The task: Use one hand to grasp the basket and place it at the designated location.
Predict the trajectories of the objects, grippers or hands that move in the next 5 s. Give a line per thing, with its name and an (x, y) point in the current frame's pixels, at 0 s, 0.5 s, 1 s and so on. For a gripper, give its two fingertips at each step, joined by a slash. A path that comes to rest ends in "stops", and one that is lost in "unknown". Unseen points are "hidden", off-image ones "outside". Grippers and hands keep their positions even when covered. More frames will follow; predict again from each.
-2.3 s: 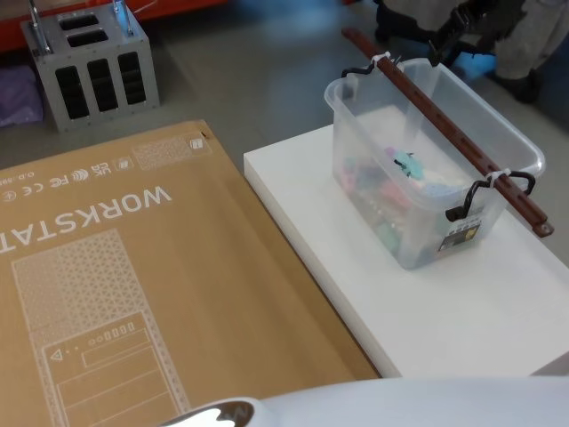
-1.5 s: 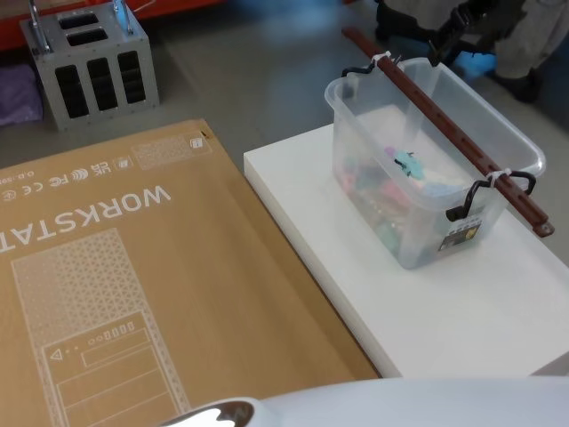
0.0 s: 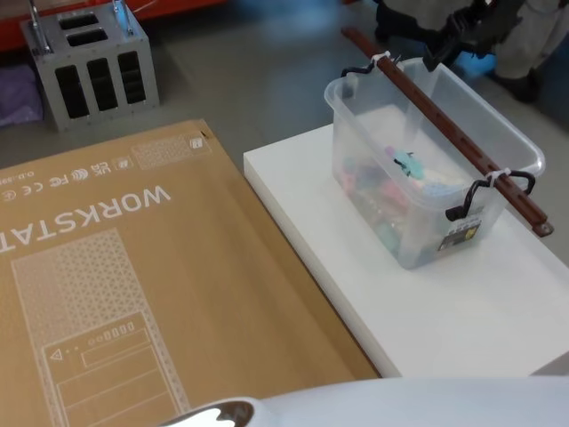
black two-finger gripper: (429, 67)/(477, 53) (421, 82)/(469, 69) (414, 98)/(461, 84) (406, 114)/(453, 99) (406, 127)/(447, 113) (405, 141)/(442, 128) (404, 148)/(439, 136) (402, 146)/(442, 132) (400, 144)/(445, 129) (403, 141)/(443, 129) (413, 138)/(435, 132)

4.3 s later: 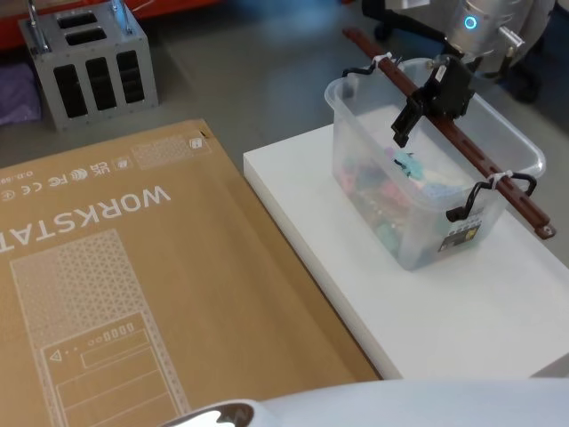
clear plastic basket with brown handle bar: (430, 161) (430, 161) (431, 161) (430, 155) (427, 134) (425, 106) (410, 88) (384, 87) (368, 92) (345, 100) (321, 111)
black two-finger gripper: (399, 142)/(446, 127) (409, 140)/(438, 131) (418, 136)/(433, 130) (422, 128)/(432, 122) (423, 110)/(434, 104) (425, 84)/(435, 78) (406, 64)/(417, 58) (382, 59)/(392, 52) (362, 62)/(371, 55) (340, 71)/(347, 63) (319, 88)/(325, 79)

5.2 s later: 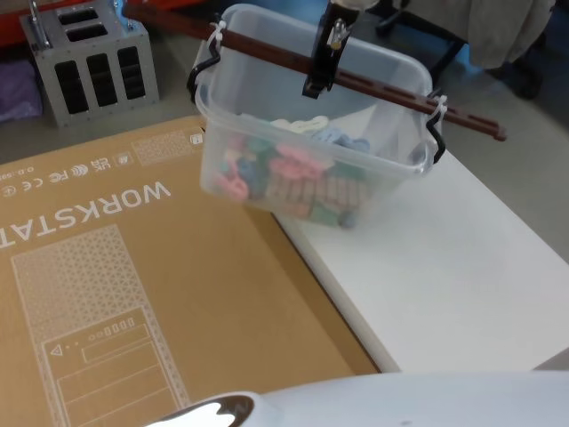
clear plastic basket with brown handle bar: (311, 115) (296, 149) (284, 174) (272, 199) (255, 224) (233, 251) (217, 271) (210, 281) (209, 280) (208, 277) (208, 273)
black two-finger gripper: (310, 95)/(316, 85) (290, 129)/(294, 120) (276, 154)/(279, 144) (263, 177)/(266, 167) (249, 202)/(251, 192) (231, 235)/(232, 225) (215, 256)/(215, 245) (206, 267)/(206, 255) (209, 273)/(206, 254) (214, 278)/(208, 251) (220, 283)/(211, 247)

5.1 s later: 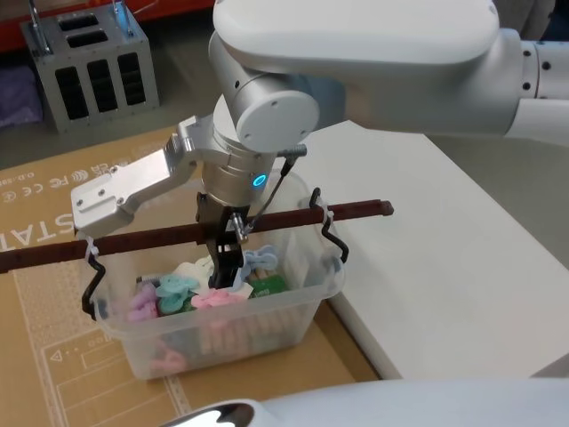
black two-finger gripper: (220, 286)/(210, 244) (223, 295)/(208, 233) (228, 296)/(212, 236) (217, 264)/(203, 202) (206, 231)/(195, 168) (205, 209)/(196, 146) (212, 195)/(202, 131) (215, 196)/(205, 132) (213, 220)/(203, 157) (212, 244)/(201, 182) (213, 263)/(202, 203)

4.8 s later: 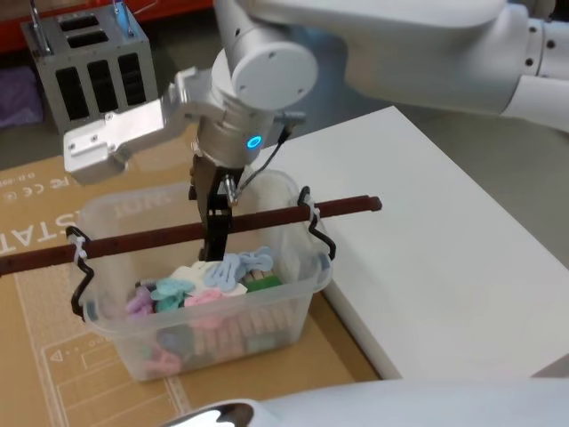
clear plastic basket with brown handle bar: (201, 271) (201, 271) (201, 271) (201, 271) (202, 266) (206, 250) (214, 224) (222, 194) (230, 164) (261, 131) (307, 111)
black two-finger gripper: (211, 258)/(199, 197) (217, 271)/(205, 212) (215, 270)/(207, 224) (212, 265)/(207, 235) (211, 254)/(209, 237) (216, 232)/(216, 222) (223, 208)/(226, 198) (231, 177)/(234, 167) (238, 145)/(243, 136) (271, 112)/(277, 103) (313, 90)/(321, 82)

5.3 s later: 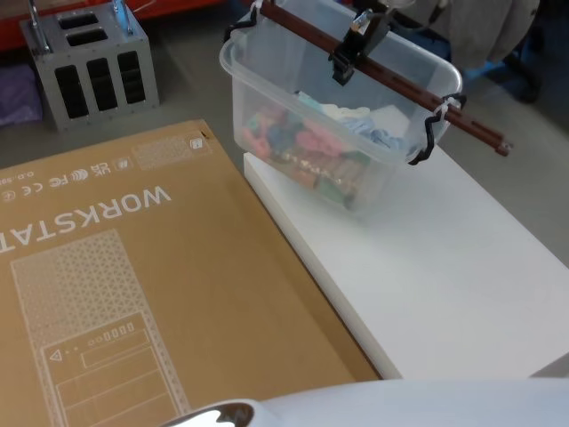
clear plastic basket with brown handle bar: (337, 103) (373, 103) (405, 123) (426, 153) (430, 162) (436, 167) stops
black two-finger gripper: (340, 82)/(349, 75) (377, 82)/(387, 75) (405, 102)/(415, 96) (424, 133)/(434, 127) (428, 140)/(437, 133) (432, 144)/(442, 138) (432, 151)/(447, 143) (421, 153)/(452, 141) (417, 139)/(456, 125) (412, 125)/(460, 110) (421, 71)/(473, 57)

